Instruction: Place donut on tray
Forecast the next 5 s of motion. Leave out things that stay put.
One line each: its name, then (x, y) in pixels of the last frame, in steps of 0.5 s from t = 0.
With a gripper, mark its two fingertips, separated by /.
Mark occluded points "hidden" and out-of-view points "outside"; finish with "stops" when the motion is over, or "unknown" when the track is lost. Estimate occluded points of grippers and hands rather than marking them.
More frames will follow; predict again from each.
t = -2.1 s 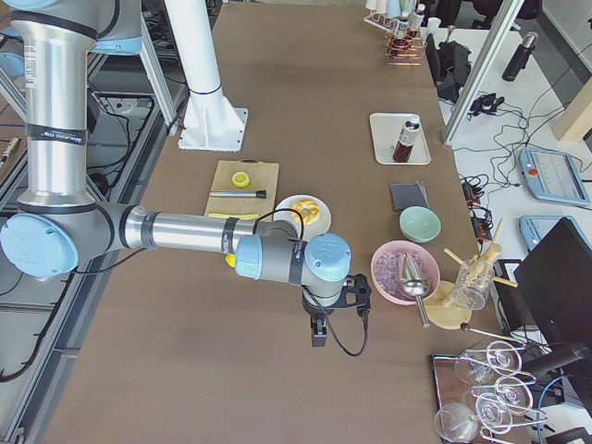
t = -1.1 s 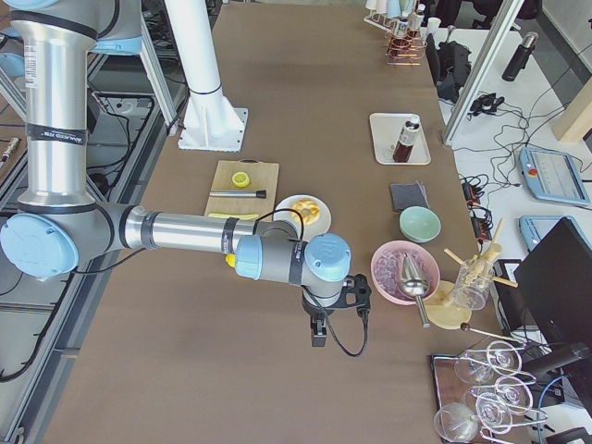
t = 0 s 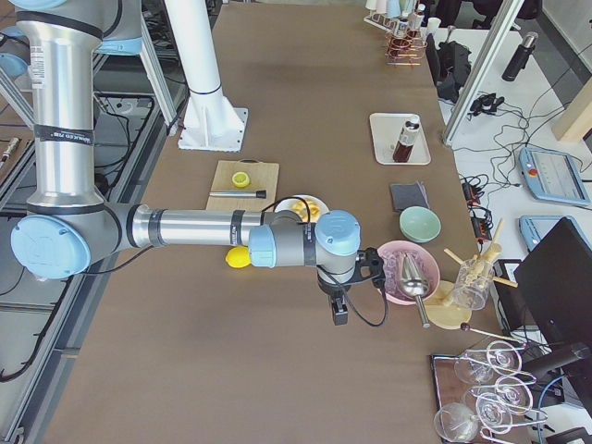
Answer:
white plate with donut: (302, 218) (302, 218) (302, 218) (302, 218) (302, 218) (302, 218) (308, 211) (320, 183) (326, 134) (331, 85) (333, 62)
robot's left gripper: outside outside (341, 5)/(338, 8) (340, 13)/(337, 15) (341, 14)/(338, 16) (341, 13)/(338, 15) (341, 13)/(338, 15) (344, 13)/(342, 14) (348, 25)/(348, 24) (349, 30)/(348, 29) (343, 30)/(342, 30)
robot's right gripper: (330, 285)/(337, 318) (342, 242)/(348, 271) (335, 226)/(337, 251) (321, 223)/(320, 246) (306, 233)/(305, 251) (303, 241)/(302, 247) (307, 236)/(307, 237) (329, 204)/(329, 205) (342, 151)/(342, 152) (326, 95)/(326, 96) (317, 65)/(317, 65)

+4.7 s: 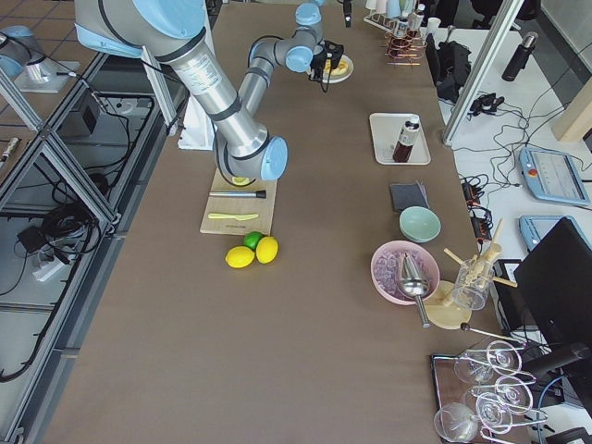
white plate with donut: (333, 68) (334, 58) (334, 51) (335, 51) (336, 50) (337, 50) (338, 49) (346, 55) (369, 74) (390, 92) (399, 105)
robot's left gripper: (348, 30)/(347, 30) (341, 30)/(340, 30) (331, 32)/(330, 32) (327, 38)/(326, 38) (326, 40)/(326, 39) (326, 40)/(326, 40) (327, 41)/(327, 40) (337, 46)/(337, 46) (354, 62)/(354, 62) (371, 86)/(372, 86) (379, 101)/(380, 101)
robot's right gripper: (320, 82)/(320, 82) (318, 62)/(317, 63) (321, 63)/(320, 64) (321, 62)/(321, 63) (321, 61)/(321, 61) (321, 60)/(321, 61) (323, 57)/(320, 62) (328, 46)/(319, 62) (332, 62)/(326, 80) (349, 99)/(347, 117) (362, 151)/(366, 171)

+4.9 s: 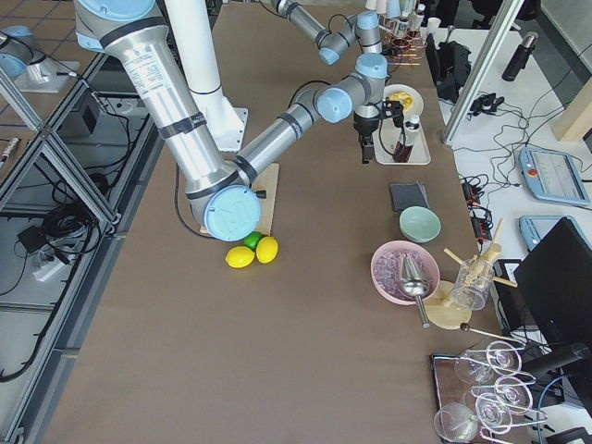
white plate with donut: (400, 103) (398, 118) (397, 128) stops
robot's left gripper: (378, 98)/(379, 98) (380, 114)/(381, 114) (374, 112)/(384, 113) (354, 73)/(364, 78) (347, 22)/(348, 31) outside outside stops
robot's right gripper: (361, 143)/(365, 163) (362, 199)/(371, 222) (358, 232)/(369, 258) (350, 255)/(359, 283) (339, 274)/(345, 304) (329, 287)/(334, 319) (325, 295)/(328, 328) stops

